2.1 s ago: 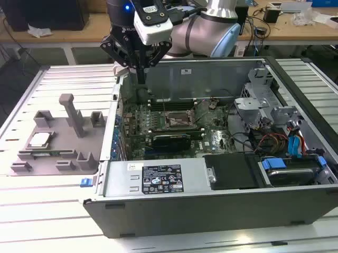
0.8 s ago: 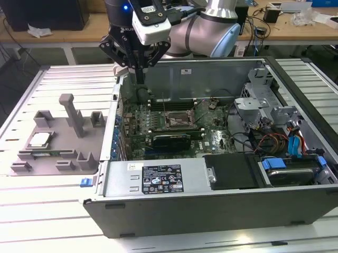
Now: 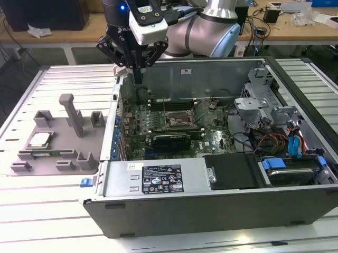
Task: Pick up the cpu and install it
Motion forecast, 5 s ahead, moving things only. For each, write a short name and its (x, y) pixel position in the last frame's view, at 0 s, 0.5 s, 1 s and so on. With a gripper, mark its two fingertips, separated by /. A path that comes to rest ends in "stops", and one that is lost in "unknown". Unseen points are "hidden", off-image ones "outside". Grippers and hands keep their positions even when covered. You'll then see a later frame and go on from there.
gripper: (140, 87)/(140, 87) (140, 87)/(139, 87) (139, 87)/(139, 87) (139, 87)/(138, 87) (137, 87)/(137, 87) (135, 87)/(135, 87) (134, 87)/(134, 87) (132, 87)/(132, 87) (131, 87)/(130, 87) stops

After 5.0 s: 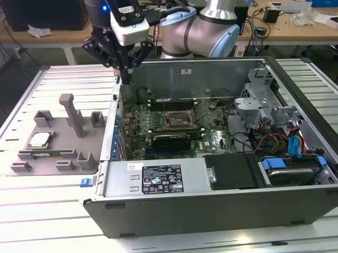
gripper: (129, 87)/(129, 87) (128, 87)/(128, 87) (127, 88)/(126, 88) (125, 88)/(125, 88) (124, 88)/(124, 88) (124, 88)/(124, 88) (123, 88)/(123, 88) (122, 88)/(122, 88) (120, 88)/(120, 88) (115, 88)/(115, 88) (109, 88)/(109, 88)

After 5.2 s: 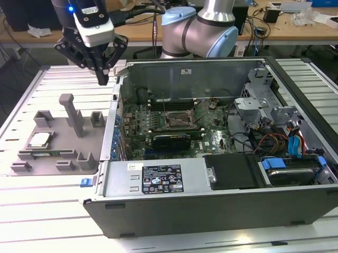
gripper: (107, 88)/(106, 88) (102, 89)/(102, 89) (97, 89)/(97, 89) (92, 89)/(92, 89) (87, 89)/(87, 89) (84, 89)/(84, 89) (82, 90)/(82, 90) (78, 90)/(77, 90) (72, 90)/(72, 90) (67, 90)/(67, 90) (62, 91)/(61, 91)

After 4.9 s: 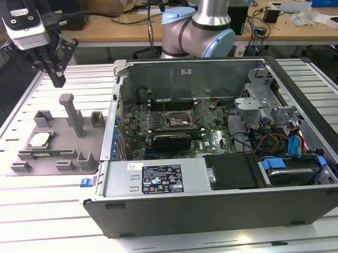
gripper: (62, 91)/(62, 91) (58, 92)/(58, 92) (54, 94)/(54, 94) (52, 95)/(51, 95) (51, 96)/(51, 96) (51, 99)/(51, 99) (51, 103)/(51, 103) (45, 108)/(45, 108) (41, 110)/(41, 110) stops

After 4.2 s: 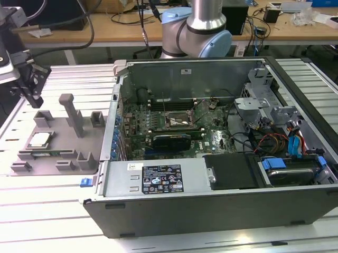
gripper: (41, 110)/(40, 110) (41, 111)/(41, 111) (40, 111)/(40, 111) (40, 111)/(39, 111) (40, 111)/(39, 111) (40, 111)/(39, 111) (40, 111)/(39, 111) (37, 112)/(37, 112) (35, 113)/(34, 113) (33, 114)/(32, 114) (31, 116)/(31, 116)

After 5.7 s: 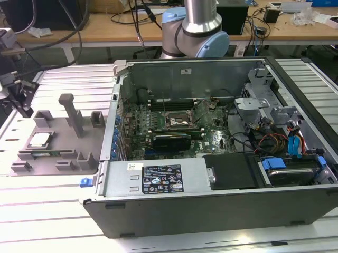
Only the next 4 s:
gripper: (31, 120)/(31, 120) (33, 124)/(33, 124) (35, 127)/(34, 127) (35, 130)/(35, 130) (35, 132)/(35, 132) (37, 135)/(36, 135) (38, 138)/(38, 138) stops

